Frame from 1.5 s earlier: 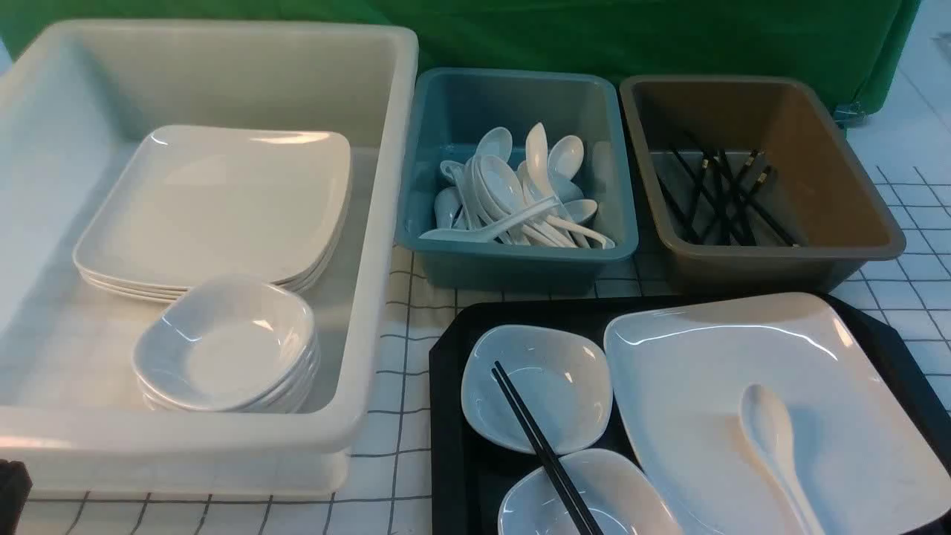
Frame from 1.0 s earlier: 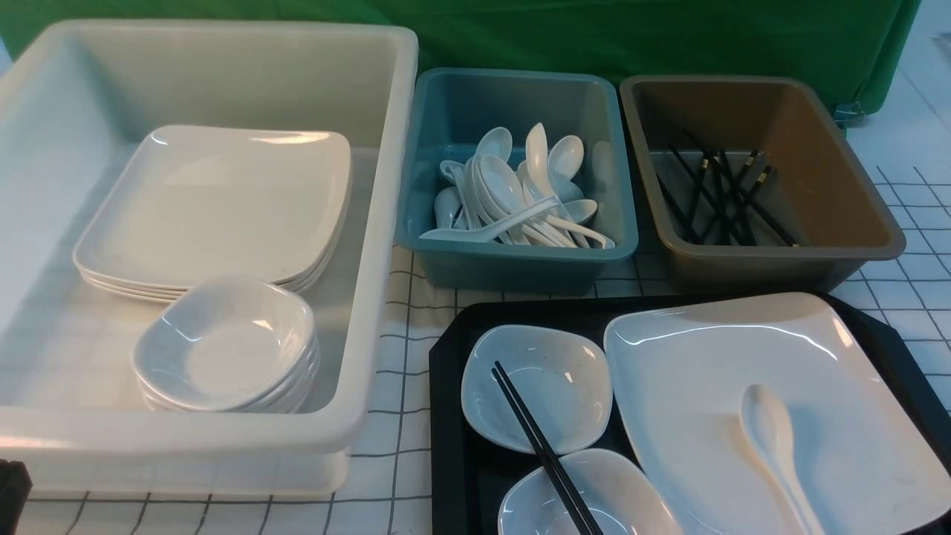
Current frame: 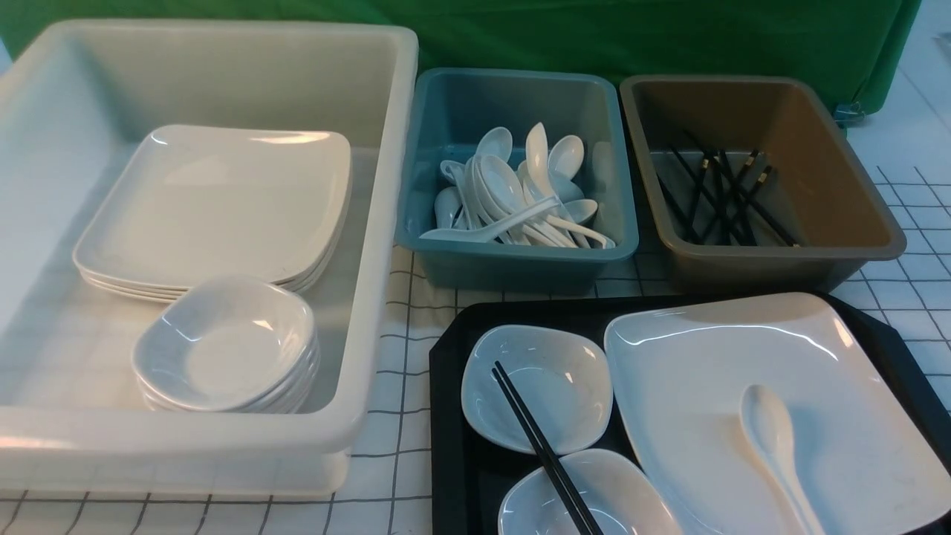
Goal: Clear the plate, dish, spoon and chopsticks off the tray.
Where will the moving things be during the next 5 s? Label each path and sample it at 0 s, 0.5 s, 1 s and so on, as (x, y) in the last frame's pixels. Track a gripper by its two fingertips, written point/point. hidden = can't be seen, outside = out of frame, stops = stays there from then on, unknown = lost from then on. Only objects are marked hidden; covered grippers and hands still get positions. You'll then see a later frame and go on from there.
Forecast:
white soup spoon: (779, 453) (779, 453) (779, 453) (768, 386) (755, 303) (741, 219) (659, 199) (559, 196) (519, 195) stops
robot's left gripper: outside outside (198, 365)/(198, 365) (553, 435)/(554, 435) (609, 410)/(609, 410) (563, 264)/(563, 264) (424, 141)/(424, 141) (426, 172)/(427, 172) (563, 398)/(564, 399) (562, 509)/(627, 524) outside
robot's right gripper: outside outside (918, 450)/(918, 450) (811, 489)/(847, 476) (782, 511)/(812, 502) (758, 345)/(773, 341) (573, 130)/(585, 130) (553, 155)/(595, 152) (778, 142)/(786, 139) (876, 278)/(900, 268) (896, 264)/(923, 252)

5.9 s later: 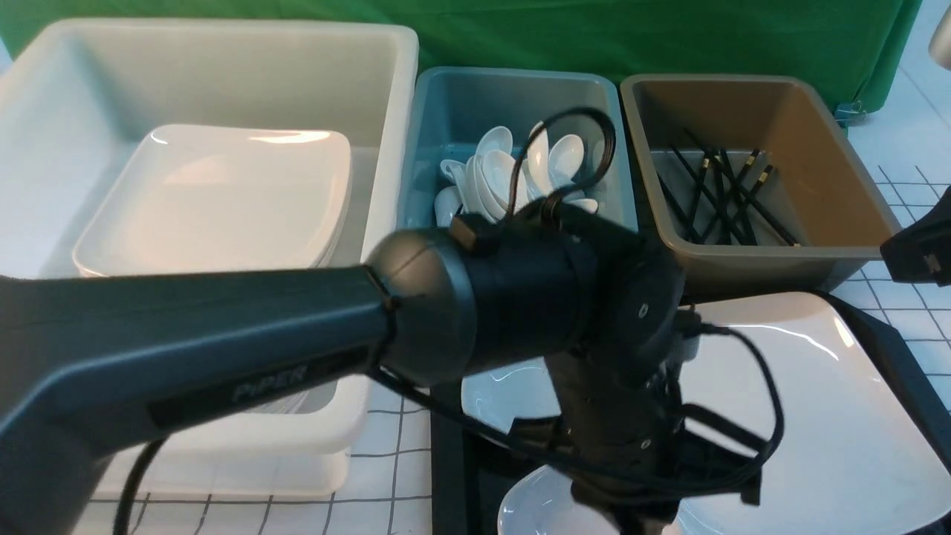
pair of black chopsticks: hidden hidden (773, 279) (779, 207) (755, 168) (759, 184) (763, 200) (755, 205) (746, 207) stops
robot's left gripper: (635, 525)/(650, 528) (726, 300)/(740, 300) (795, 286)/(806, 280) (811, 220)/(820, 211) (790, 183)/(797, 172) (760, 200)/(768, 188) (752, 190)/(774, 151) (755, 192)/(760, 187) outside (609, 215)/(609, 215) (531, 500)/(536, 505)
robot's right gripper: (895, 262)/(923, 250) (943, 187)/outside (941, 183)/outside (939, 177)/outside (936, 167)/outside (936, 166)/outside (937, 180)/outside (938, 182)/outside outside outside (928, 390)/(928, 389)

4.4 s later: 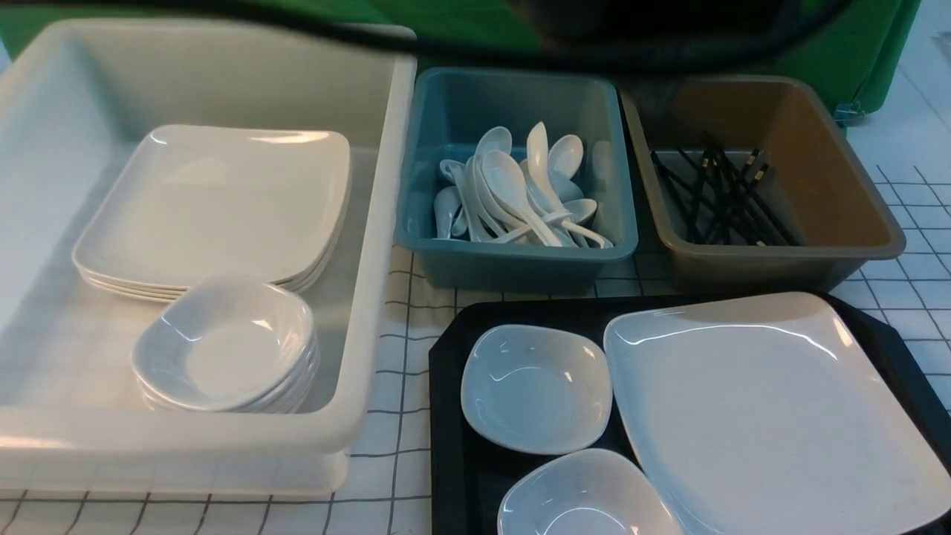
small white dish: (588, 514) (588, 514) (588, 514) (588, 514) (591, 520) (593, 525) (572, 436) (342, 289) (207, 275) (217, 316) (222, 335)
robot's left gripper: (665, 69)/(665, 69) (522, 500)/(524, 501) (528, 481)/(564, 522) (510, 485)/(553, 534) (527, 521)/outside (527, 516)/(542, 529) (540, 457)/(543, 460) (260, 168)/(265, 167) (128, 271)/(133, 269) (83, 286)/(141, 281) (434, 226)/(435, 227)
robot's right gripper: outside outside (901, 482)/(902, 481) (874, 478)/(875, 477) (869, 473)/(872, 470) (863, 458)/(866, 454) (855, 436)/(859, 432) (741, 311)/(741, 309) (461, 308)/(462, 307) (494, 313)/(495, 312) (839, 297)/(840, 296)

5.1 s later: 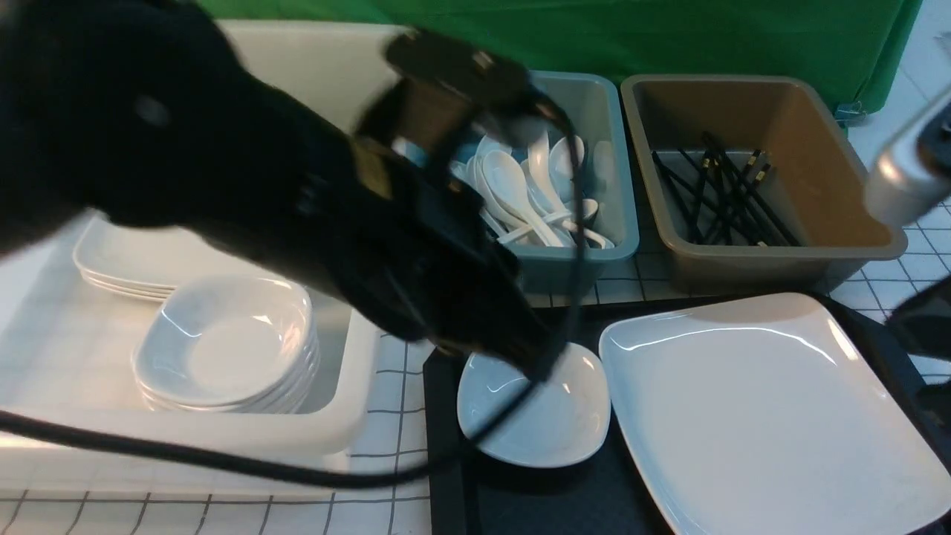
small white dish: (533, 400) (533, 400) (533, 400) (527, 347) (451, 312) (272, 305) (211, 318) (221, 334) (221, 334) (221, 334) hidden
robot's left gripper: (516, 314)/(516, 314) (560, 436)/(588, 473) (555, 423)/(583, 473) (561, 425)/(567, 434) (568, 224)/(571, 227) (224, 203)/(228, 205) (246, 322)/(257, 328) (341, 234)/(396, 252) (631, 292)/(634, 294) (584, 326)/(636, 353) (599, 345)/(654, 367)
robot's right gripper: (903, 329)/(903, 328) outside (949, 450)/(949, 449) (944, 441)/(945, 440) (870, 392)/(871, 392) (569, 201)/(570, 200) (473, 168)/(474, 167) (696, 149)/(699, 147) outside outside outside

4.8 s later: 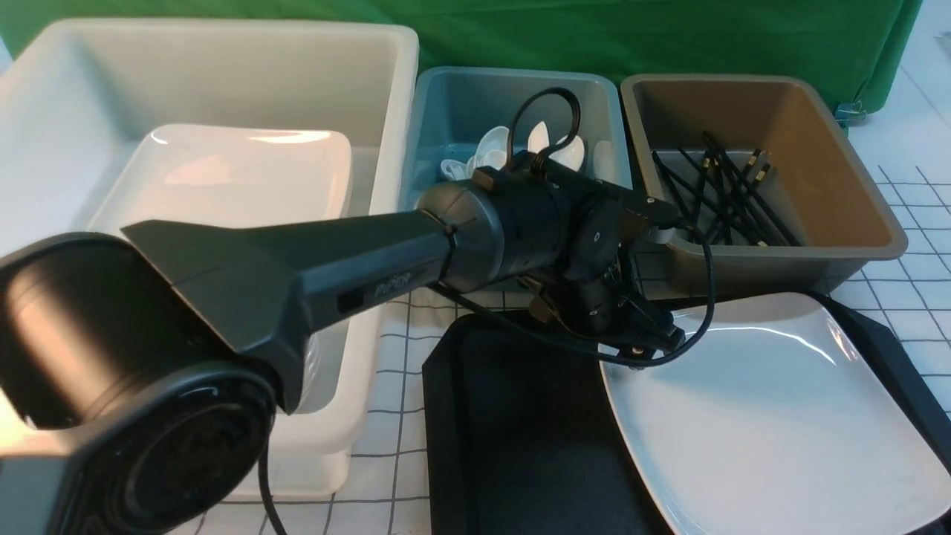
white square plate: (773, 421) (767, 415) (762, 409) (748, 389) (715, 344) (529, 148) (336, 110) (150, 120) (192, 161) (199, 184) (214, 202)
robot's left gripper: (589, 331)/(644, 357) (622, 353)/(642, 359) (667, 314)/(673, 315) (679, 231)/(683, 232) (651, 199)/(655, 201) outside outside outside (38, 155)/(41, 152) (38, 215)/(70, 191) (35, 202)/(75, 187)
robot's right gripper: outside outside outside outside outside outside (669, 62)/(670, 61) (464, 62)/(465, 61) (454, 49)/(455, 48) (454, 50)/(455, 49) (449, 39)/(451, 38)

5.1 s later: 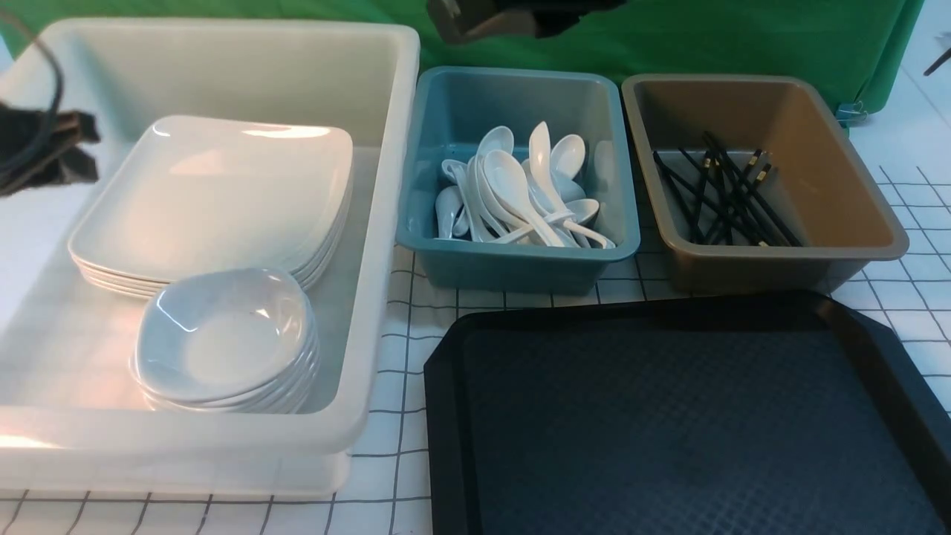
robot's left gripper: (74, 170)/(94, 165) (219, 42)/(219, 43) (165, 414)/(165, 414) (162, 422)/(163, 423) (162, 421)/(162, 421) (96, 382)/(97, 382) (13, 472)/(14, 472) stops
robot's right gripper: (445, 20)/(446, 20) outside outside outside outside outside outside outside outside outside outside

